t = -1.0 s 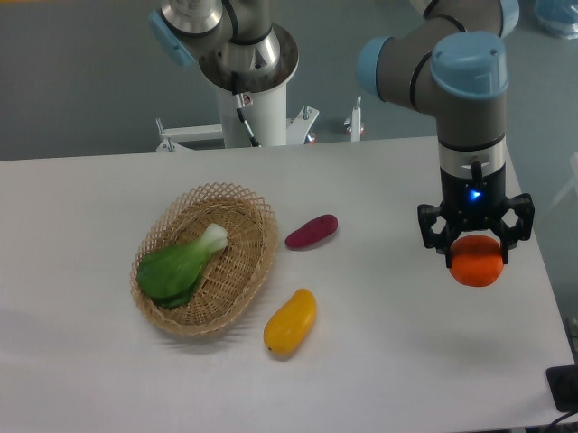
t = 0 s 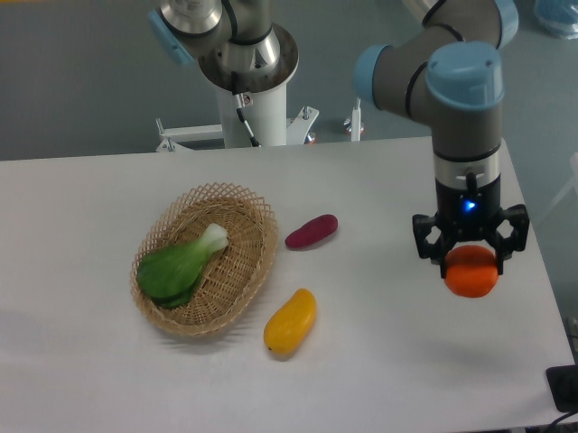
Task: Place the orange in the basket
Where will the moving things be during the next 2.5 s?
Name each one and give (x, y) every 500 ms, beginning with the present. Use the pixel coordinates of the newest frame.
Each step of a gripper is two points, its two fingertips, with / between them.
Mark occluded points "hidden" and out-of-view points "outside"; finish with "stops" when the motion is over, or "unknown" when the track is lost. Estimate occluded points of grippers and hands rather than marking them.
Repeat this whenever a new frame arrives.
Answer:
orange: (471, 271) (367, 289) (269, 289) (214, 278) (210, 275) (221, 278)
gripper: (495, 269)/(449, 272) (419, 297)/(375, 304) (272, 291)/(234, 289) (229, 276)/(194, 271) (228, 275)/(186, 269) (235, 275)/(185, 268)

